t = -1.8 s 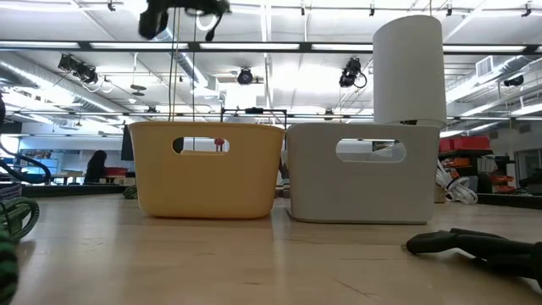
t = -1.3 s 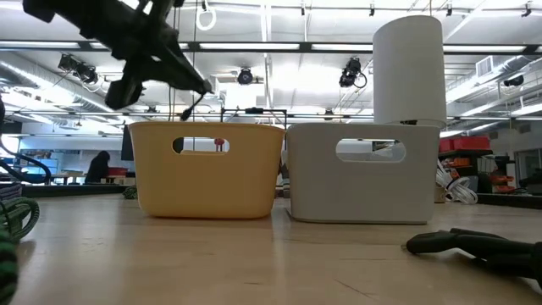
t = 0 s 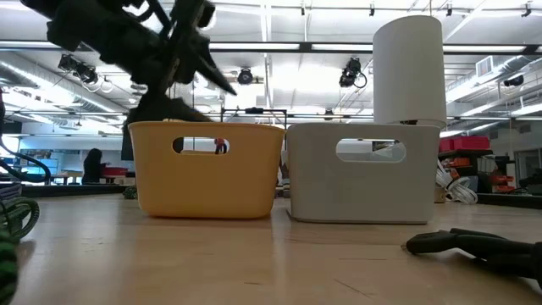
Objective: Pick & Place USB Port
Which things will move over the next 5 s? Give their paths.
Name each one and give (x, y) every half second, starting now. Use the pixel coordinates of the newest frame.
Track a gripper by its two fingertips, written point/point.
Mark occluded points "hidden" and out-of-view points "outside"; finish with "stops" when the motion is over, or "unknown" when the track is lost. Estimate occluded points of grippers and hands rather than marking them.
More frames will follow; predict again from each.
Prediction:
robot's left gripper: (220, 122)/(237, 91) outside outside outside stops

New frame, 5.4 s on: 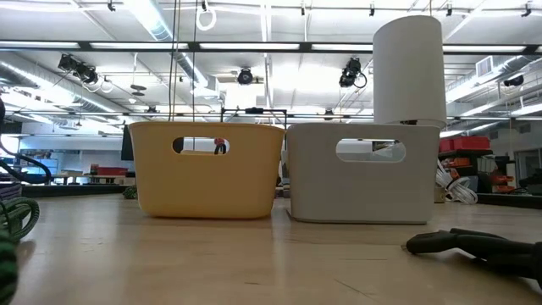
red and black coiled cable: hidden hidden hidden hidden hidden hidden (202, 56) (200, 114) (201, 155) (206, 164) (206, 164)
robot's left gripper: outside outside outside outside outside outside (189, 55)/(192, 50) (185, 118)/(189, 114) (181, 144)/(201, 125) (219, 101)/(234, 75) outside

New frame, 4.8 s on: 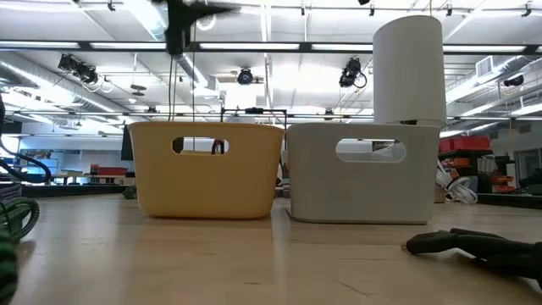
robot's left gripper: (240, 4)/outside outside outside outside outside outside outside outside outside outside outside

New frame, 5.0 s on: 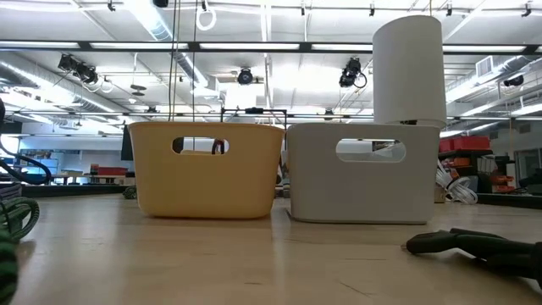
small black bundled cable: hidden hidden hidden hidden hidden hidden (207, 54) (192, 98) (195, 133) (205, 146) hidden
robot's left gripper: outside outside outside outside outside outside (204, 63)/(206, 58) (190, 101)/(193, 95) (198, 134)/(203, 127) (194, 144)/(214, 118) (224, 101)/(238, 64)

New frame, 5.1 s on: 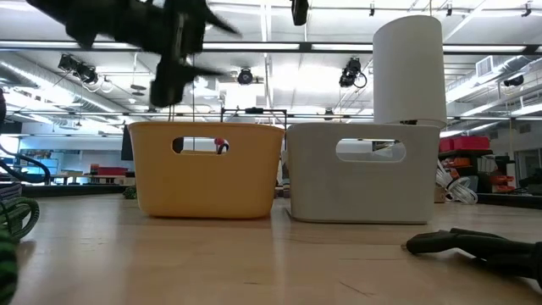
black cable with silver plugs: (495, 252) (495, 252) (495, 252) (495, 252) (495, 252) (495, 252) (495, 252) (485, 250) (473, 150) hidden hidden
robot's left gripper: (233, 72)/(241, 32) outside outside outside outside outside outside outside outside outside outside

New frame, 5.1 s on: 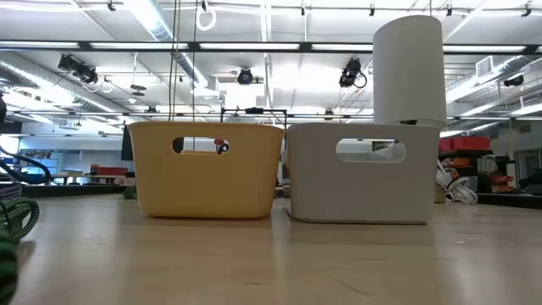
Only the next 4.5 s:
black cable with silver plugs: hidden hidden hidden hidden hidden hidden (227, 36) (211, 93) (203, 133) (196, 159)
robot's left gripper: outside outside outside outside outside outside (232, 44)/(234, 41) (211, 99)/(214, 95) (219, 133)/(227, 124) (222, 130)/(243, 105)

